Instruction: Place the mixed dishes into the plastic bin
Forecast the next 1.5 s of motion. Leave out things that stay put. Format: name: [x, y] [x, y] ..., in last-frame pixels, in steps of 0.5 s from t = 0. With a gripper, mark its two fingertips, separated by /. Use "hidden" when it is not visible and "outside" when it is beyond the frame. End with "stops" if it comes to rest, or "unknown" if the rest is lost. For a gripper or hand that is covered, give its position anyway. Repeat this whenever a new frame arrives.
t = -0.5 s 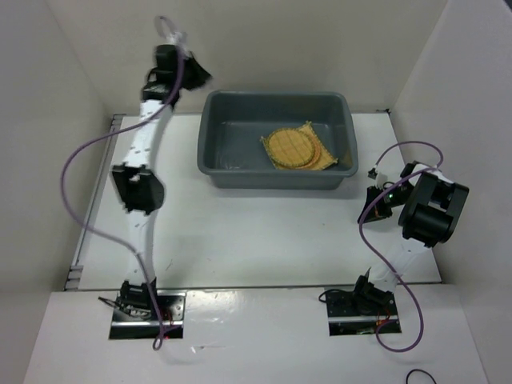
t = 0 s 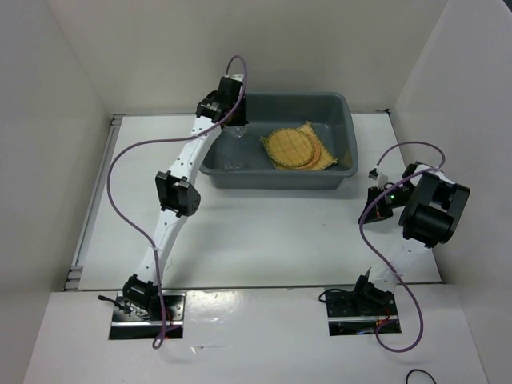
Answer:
robot's left gripper: [243, 122]/[243, 122] [241, 130]/[241, 130] [218, 110]/[242, 107] [170, 95]/[201, 81]
robot's right gripper: [359, 222]/[359, 222] [359, 222]/[360, 222] [358, 222]/[361, 223] [351, 212]/[368, 211]

